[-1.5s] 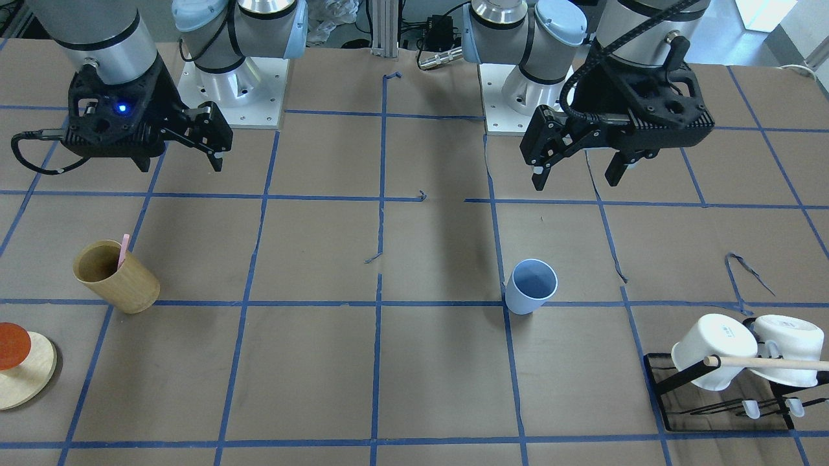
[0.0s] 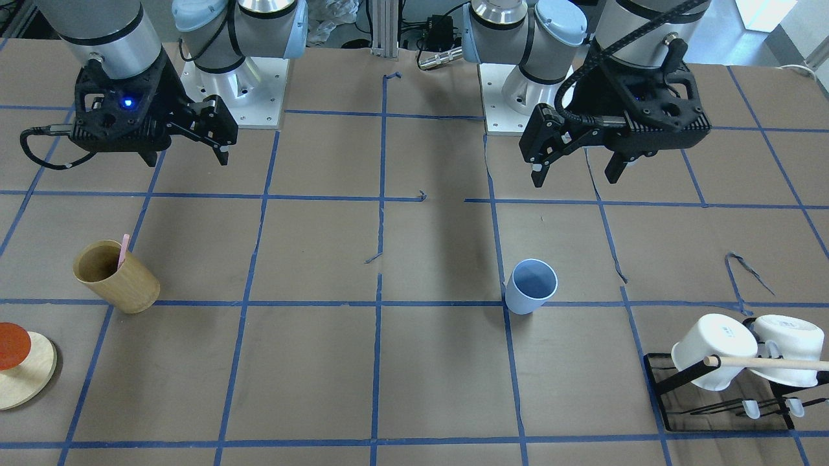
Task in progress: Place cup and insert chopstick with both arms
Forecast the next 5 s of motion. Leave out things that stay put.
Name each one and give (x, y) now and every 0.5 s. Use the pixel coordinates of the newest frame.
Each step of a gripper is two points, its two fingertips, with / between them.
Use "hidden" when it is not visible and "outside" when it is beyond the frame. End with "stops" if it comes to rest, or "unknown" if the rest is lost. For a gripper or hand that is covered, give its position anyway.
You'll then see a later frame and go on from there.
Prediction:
light blue cup: (530, 286) (530, 286) (530, 286) (530, 286) (530, 286) (530, 286) (530, 286) (528, 286) (523, 285) (500, 288) (452, 296)
pink chopstick: (120, 264) (120, 264) (120, 264) (120, 264) (120, 264) (120, 264) (120, 264) (120, 266) (119, 270) (113, 270) (102, 264)
robot's left gripper: (606, 179)/(539, 183) (605, 179)/(538, 183) (605, 179)/(539, 184) (612, 190)/(546, 193) (631, 262)/(575, 267) (594, 288)/(548, 296) (580, 278)/(538, 285) (570, 277)/(534, 282) (542, 280)/(537, 281) (512, 281)/(509, 282) (428, 285)/(425, 285)
robot's right gripper: (222, 161)/(156, 162) (222, 162)/(156, 162) (222, 163)/(157, 163) (215, 167)/(149, 166) (140, 197)/(86, 181) (112, 251)/(82, 218) (114, 276)/(95, 237) (123, 285)/(109, 244) (130, 278)/(122, 249) (131, 258)/(130, 254) (126, 247)/(125, 243)

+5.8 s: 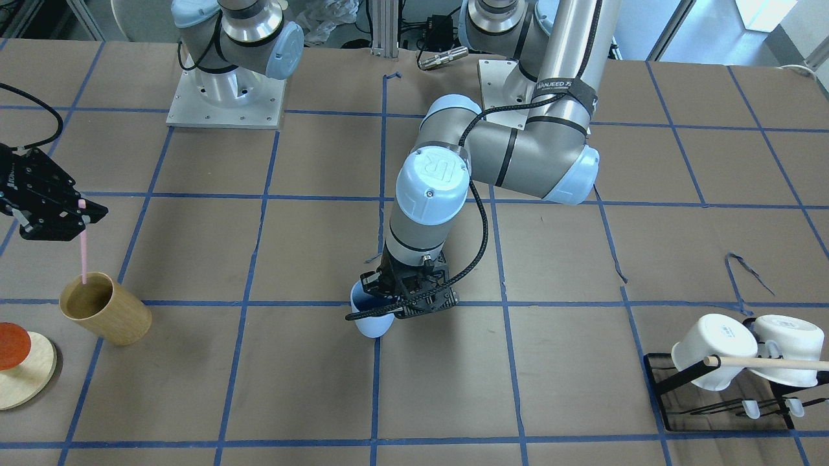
pink chopstick: (84, 254) (124, 242) (165, 230) (213, 229) (278, 248) (343, 268) (381, 281) (386, 287) (392, 293) stops
robot's left gripper: (398, 300)/(395, 301) (398, 304)/(395, 305) (416, 296)/(379, 302) (515, 275)/(455, 273) (584, 208)/(520, 203) (580, 181)/(517, 176) (583, 177)/(520, 173) stops
robot's right gripper: (102, 216)/(102, 212) (125, 205)/(124, 201) (186, 199)/(185, 196) (229, 199)/(229, 195) (332, 232)/(331, 228) (393, 239)/(392, 235) (400, 247)/(399, 243) (399, 248)/(397, 239) (387, 268)/(375, 220) (327, 266)/(310, 217) (253, 226)/(203, 196)

